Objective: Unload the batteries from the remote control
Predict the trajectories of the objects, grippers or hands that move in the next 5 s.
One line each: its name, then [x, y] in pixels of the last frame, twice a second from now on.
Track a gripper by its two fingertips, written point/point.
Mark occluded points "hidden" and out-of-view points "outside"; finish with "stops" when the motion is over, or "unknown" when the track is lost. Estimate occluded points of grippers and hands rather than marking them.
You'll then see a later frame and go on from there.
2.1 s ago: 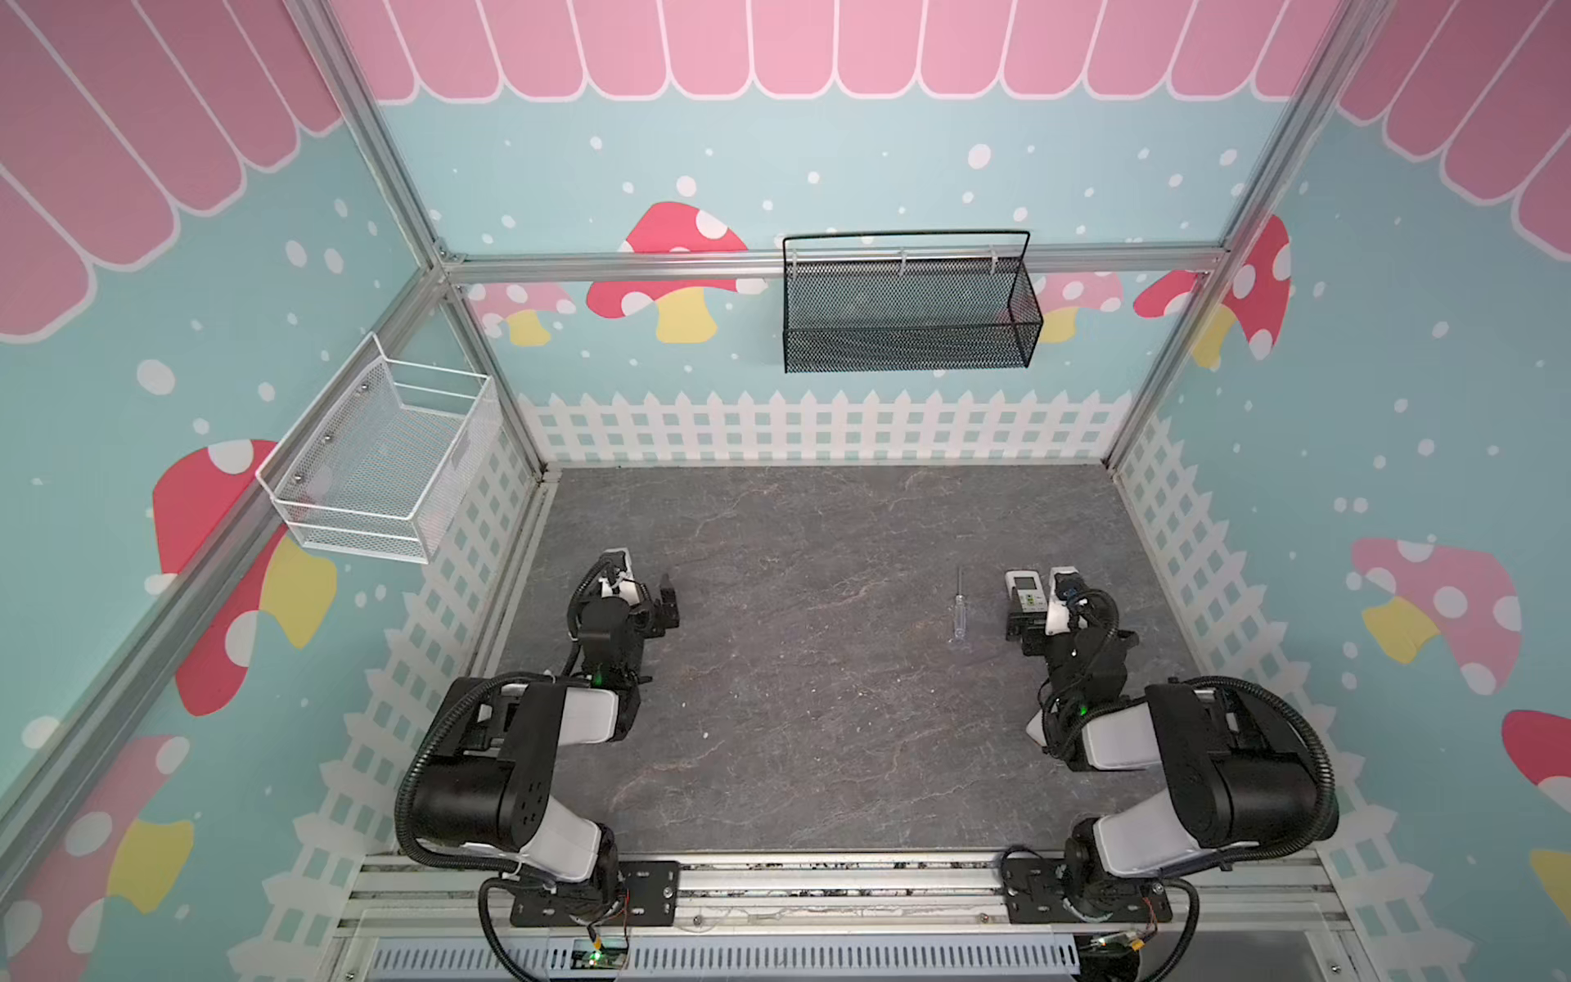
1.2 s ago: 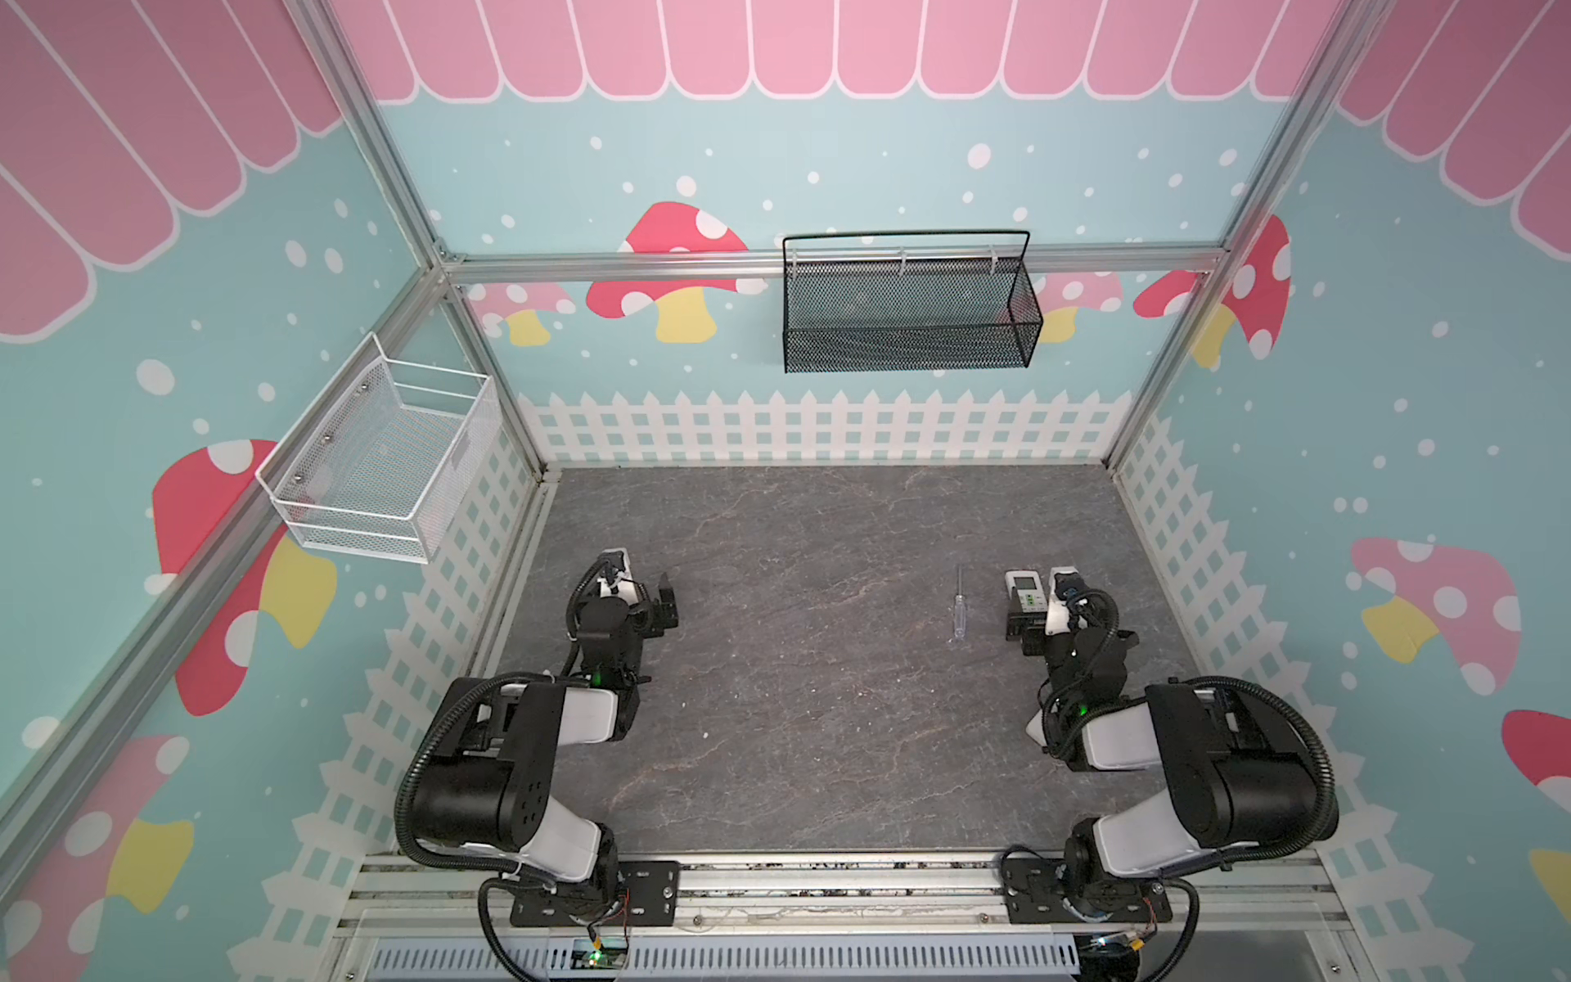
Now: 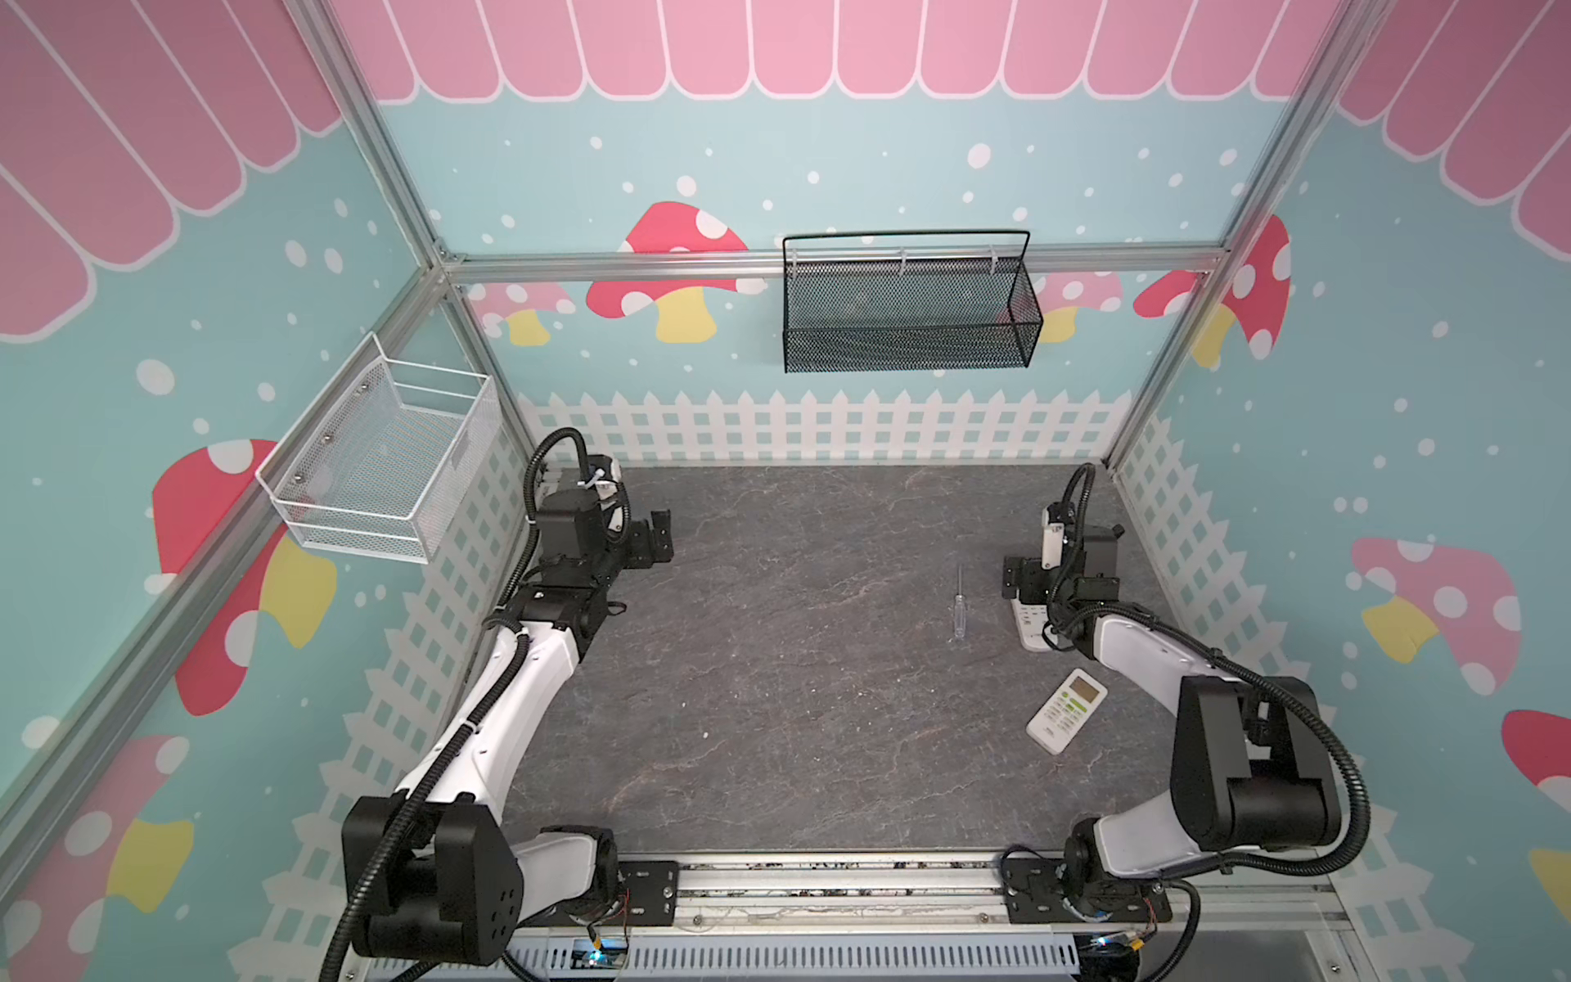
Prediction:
white remote control: [1031, 609] [1026, 607] [1021, 605] [974, 569] [901, 511] [847, 543] [822, 577] [822, 584] [822, 587] [806, 607] [792, 629]
left gripper: [624, 513]/[660, 513] [634, 529]/[670, 528] [644, 546]/[679, 544] [677, 526]/[709, 527] [727, 481]/[754, 489] [793, 486]/[776, 570] [817, 550]/[798, 592] [798, 562]/[790, 589] [798, 567]/[790, 587] [786, 598]/[779, 614] [777, 627]/[770, 639]
right gripper: [1006, 565]/[1043, 565] [1006, 585]/[1042, 584] [1006, 606]/[1041, 604] [968, 588]/[1001, 580] [903, 545]/[935, 528] [862, 579]/[881, 543] [837, 609]/[852, 572] [837, 614]/[852, 577] [837, 616]/[849, 577] [855, 619]/[871, 578] [862, 627]/[887, 591]

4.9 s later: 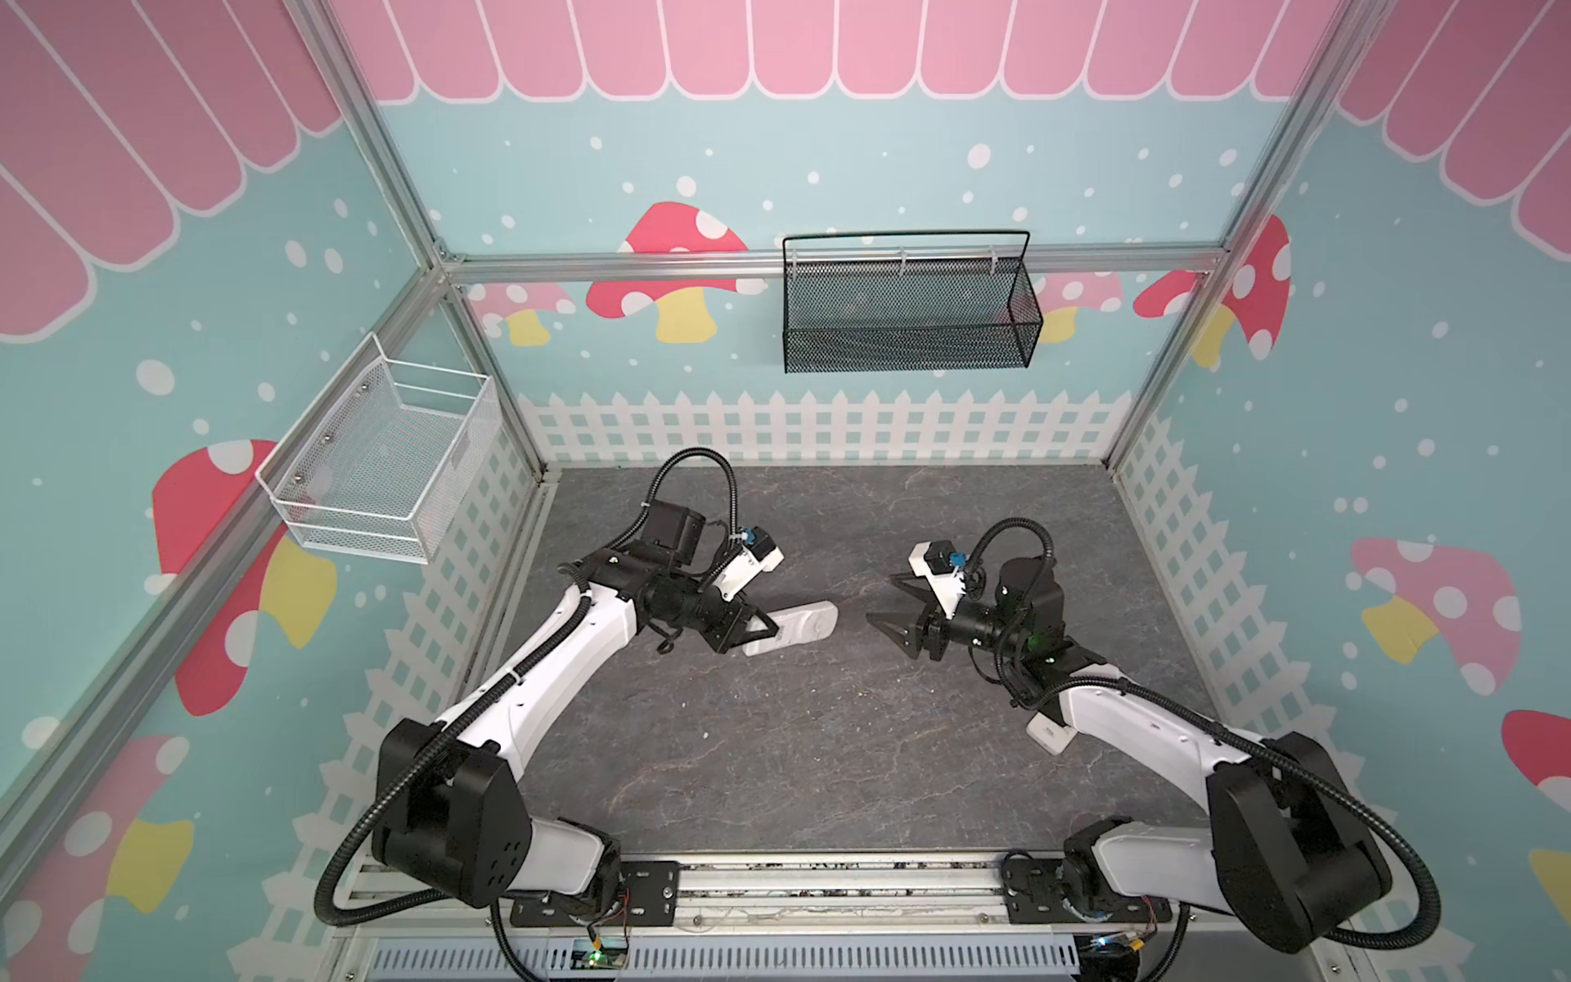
white remote control: [790, 628] [798, 631] [798, 631] [795, 634] [792, 636] [788, 638] [791, 641] [804, 651] [825, 678] stops
small white battery cover: [820, 619] [827, 619] [827, 616] [824, 619] [822, 622] [820, 626] [867, 601] [943, 575] hidden hidden hidden
left gripper: [776, 626]/[768, 638] [783, 631]/[776, 641] [783, 631]/[776, 641] [780, 633]/[773, 643] [777, 634]/[770, 644] [773, 636]/[766, 646] [779, 639]/[772, 649] [795, 649]/[787, 659] [815, 673]/[808, 685] stops
right gripper: [869, 621]/[893, 582] [832, 653]/[862, 626] [822, 631]/[844, 619] [824, 629]/[839, 617] [822, 632]/[834, 622] [822, 636]/[832, 626] [865, 614]/[877, 606] [939, 590]/[951, 584] [1009, 606]/[1024, 604] [1005, 610]/[1022, 608] [988, 615]/[1010, 613]

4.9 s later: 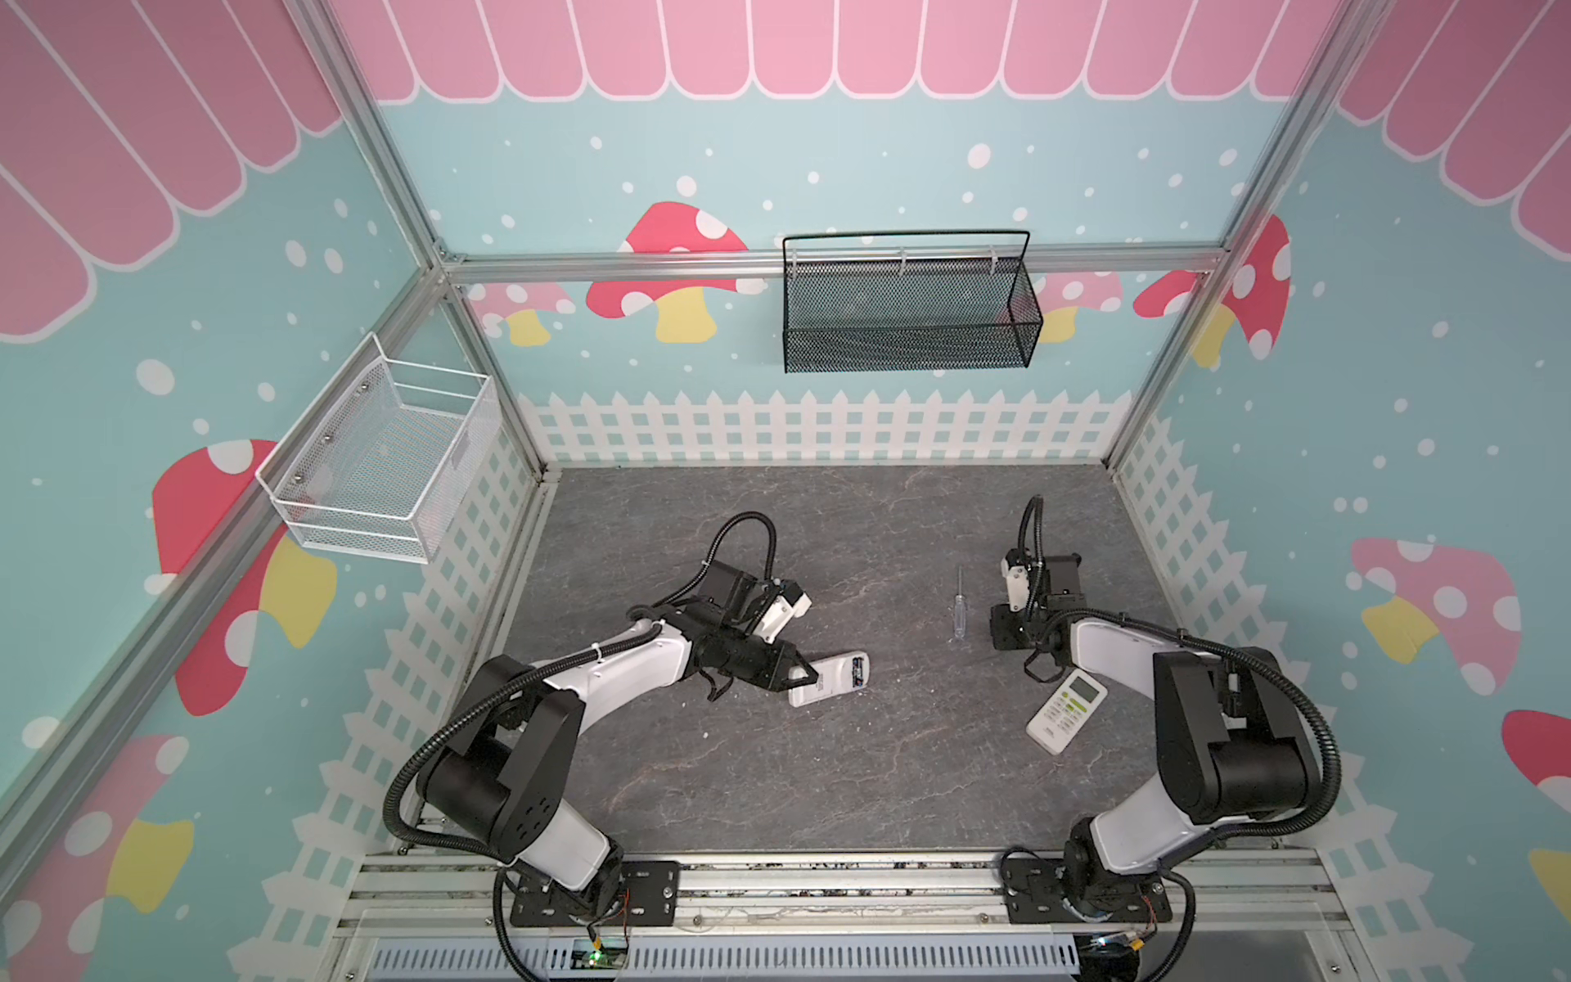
clear-handled screwdriver: [957, 606] [957, 606] [957, 594] [957, 578] [961, 584] [956, 597] [923, 593] [872, 609] [835, 624] [832, 601] [825, 577]
left gripper: [820, 673]/[813, 685] [809, 679]/[793, 696] [802, 660]/[784, 677] [818, 669]/[797, 698] [822, 706]/[796, 740] [808, 698]/[774, 730] [809, 675]/[775, 707] [788, 621]/[749, 646] [795, 621]/[756, 633] [793, 594]/[763, 606] [790, 562]/[771, 575]
right gripper: [994, 616]/[1016, 614] [962, 612]/[984, 609] [953, 609]/[968, 607] [954, 597]/[967, 595] [959, 604]/[969, 601] [956, 617]/[965, 612] [931, 623]/[943, 616] [889, 636]/[901, 626] [857, 646]/[867, 633] [857, 622]/[865, 611] [852, 597]/[859, 587]

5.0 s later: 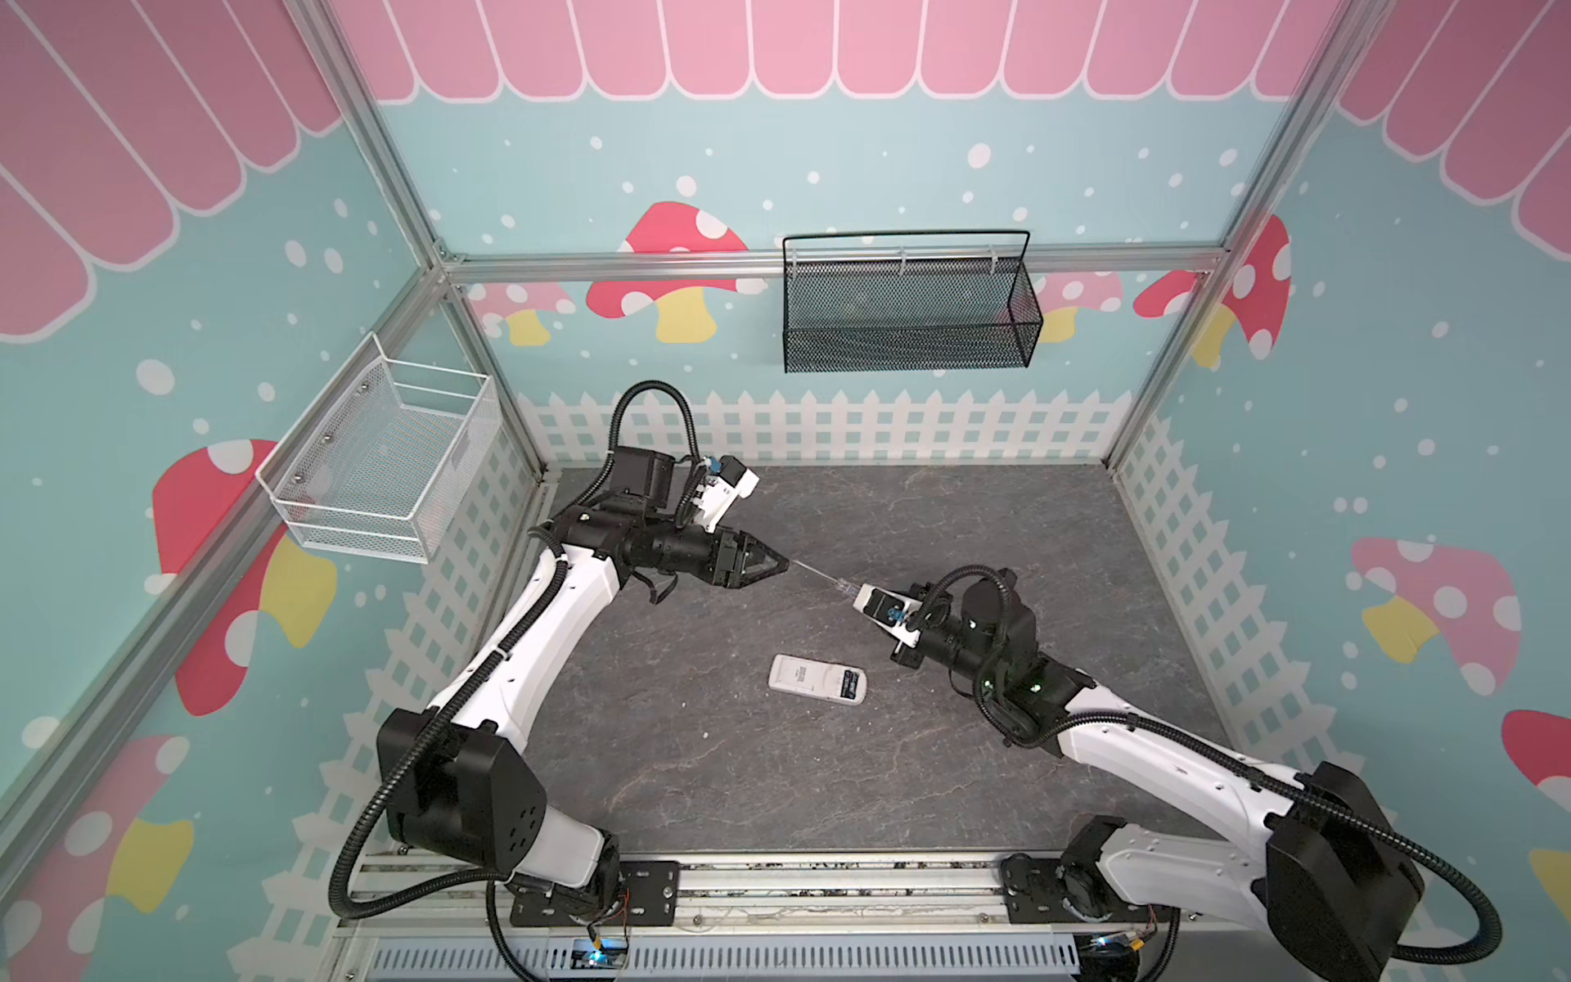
clear-handled screwdriver: [825, 577] [830, 570] [835, 567] [835, 565] [835, 565] [798, 528] [782, 514] [779, 509] [783, 513] [795, 523] [863, 549]
left gripper: [790, 562]/[771, 574] [798, 535]/[788, 550] [808, 545]/[800, 557] [805, 550]/[800, 557] [799, 546]/[794, 553] [758, 516]/[756, 523] [744, 507]/[742, 514] [745, 506]/[742, 511] [751, 506]/[746, 513] [755, 514]/[746, 523] [774, 555]/[748, 571]
right gripper: [852, 597]/[859, 587] [859, 587]/[867, 574] [857, 579]/[867, 567] [854, 579]/[864, 565] [874, 603]/[905, 549] [884, 528]/[918, 503] [822, 521]/[855, 502] [786, 509]/[807, 500] [778, 513]/[790, 506] [799, 527]/[809, 518] [864, 554]/[875, 544]

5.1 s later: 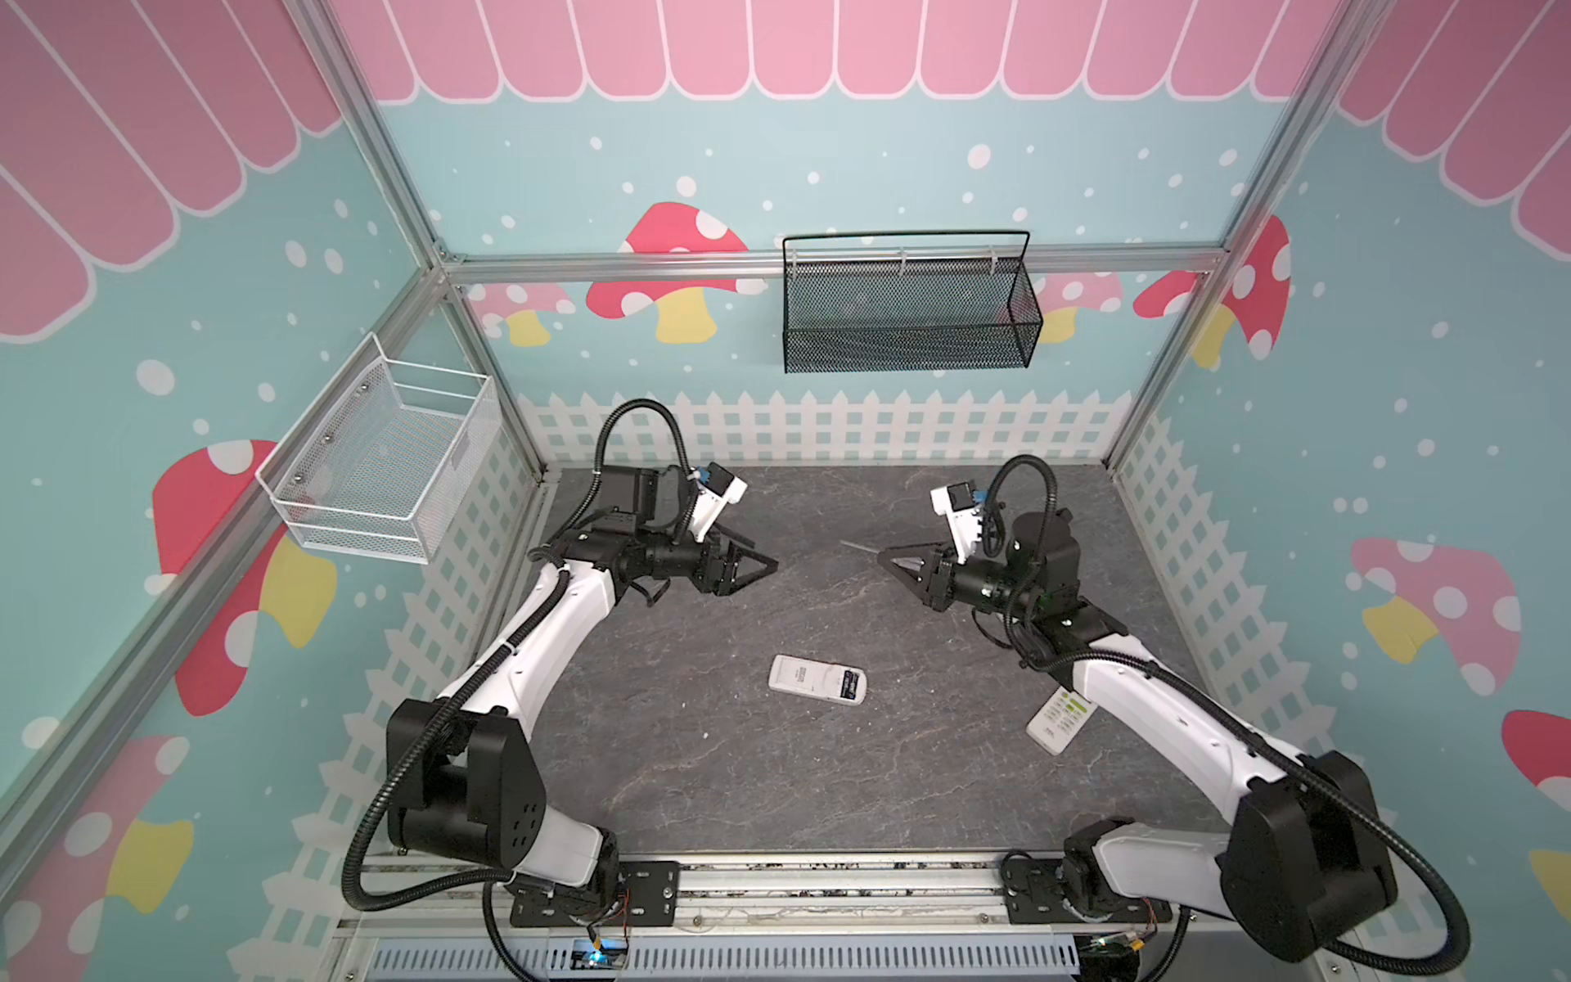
clear-handled screwdriver: [879, 555] [928, 621] [930, 651] [913, 677] [895, 694] [885, 692] [879, 685] stops
left gripper: [778, 565]/[749, 582] [785, 660]/[798, 690] [805, 663]/[817, 717] [805, 663]/[820, 706] stops
right gripper: [879, 560]/[891, 550] [928, 631]/[938, 621] [930, 660]/[940, 651] [916, 686]/[923, 677] [897, 702]/[905, 692] [886, 698]/[894, 689] [878, 690]/[885, 680] stops

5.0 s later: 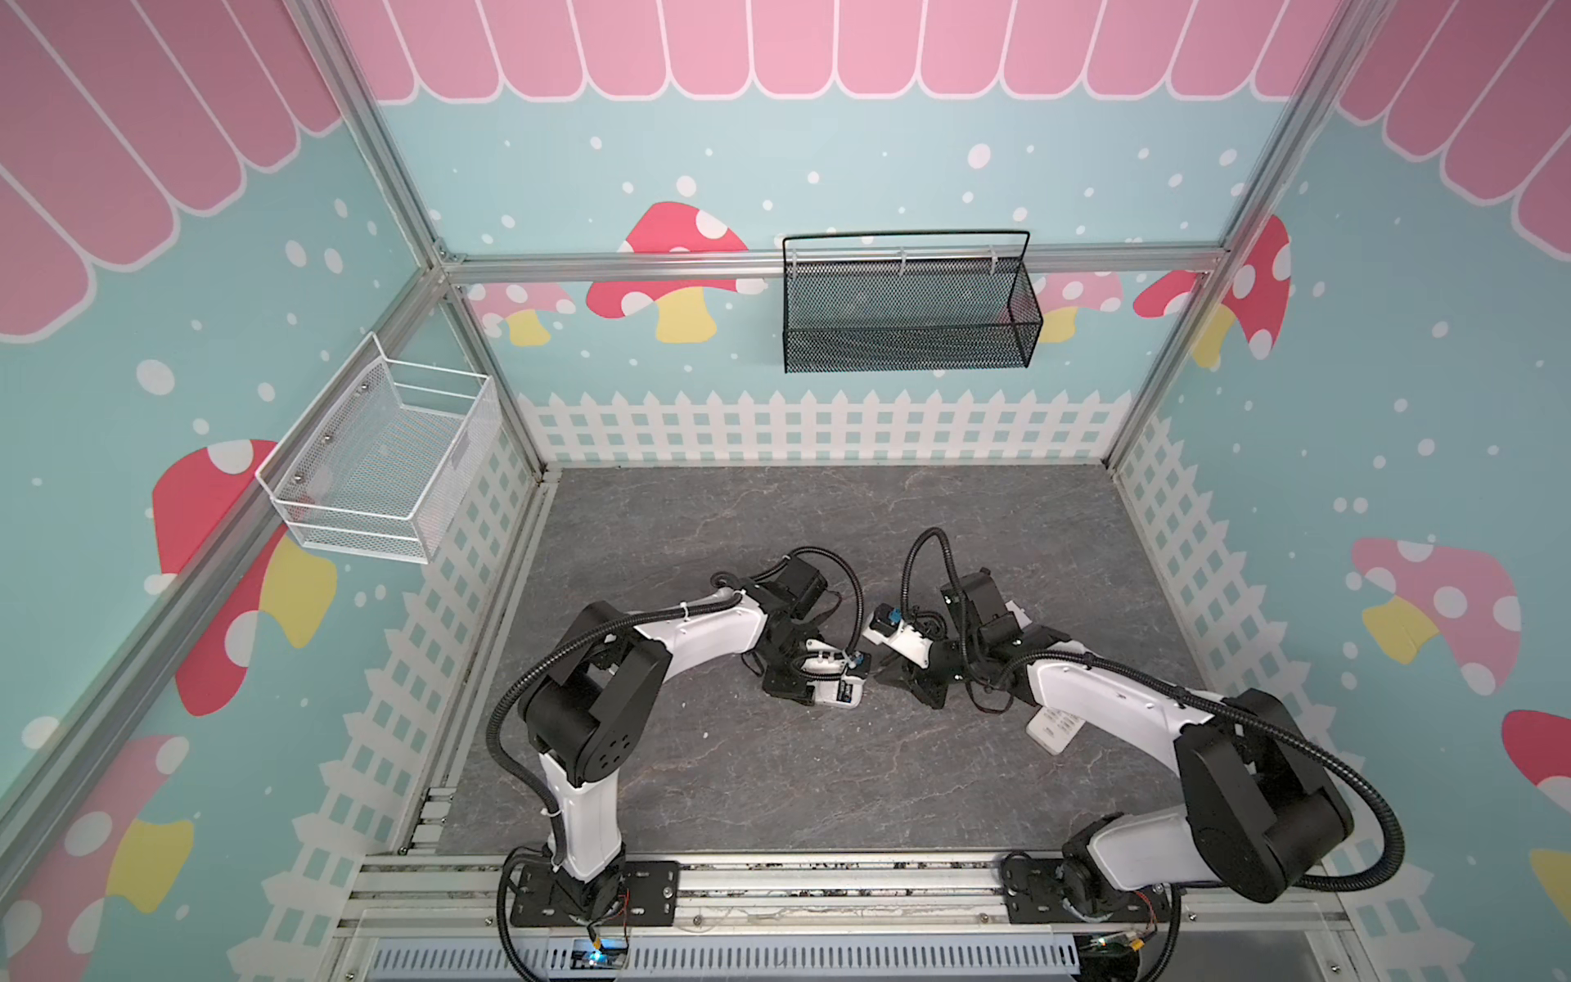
white remote control: [815, 685] [815, 685] [815, 685] [815, 685] [815, 684] [815, 681] [813, 676] [808, 670] [791, 629] [785, 602] [783, 599]
clear-handled screwdriver: [881, 675] [884, 684] [882, 686] [880, 687] [879, 690] [882, 696] [888, 676] [901, 649] [880, 628] [859, 606] [859, 606]
left gripper: [805, 668]/[808, 705] [805, 668]/[808, 705] [805, 668]/[808, 705] [805, 668]/[808, 705] [805, 667]/[808, 704] [805, 664]/[808, 700] [803, 658]/[808, 693] [799, 654]/[805, 691] [786, 616]/[788, 652] [784, 587]/[778, 619] [785, 582]/[778, 616]
right gripper: [876, 680]/[884, 670] [881, 689]/[889, 679] [879, 691]/[887, 681] [877, 692]/[885, 682] [875, 695]/[882, 685] [881, 704]/[888, 694] [892, 683]/[900, 674] [905, 656]/[913, 646] [879, 636]/[889, 626] [856, 614]/[866, 604] [854, 614]/[864, 604]

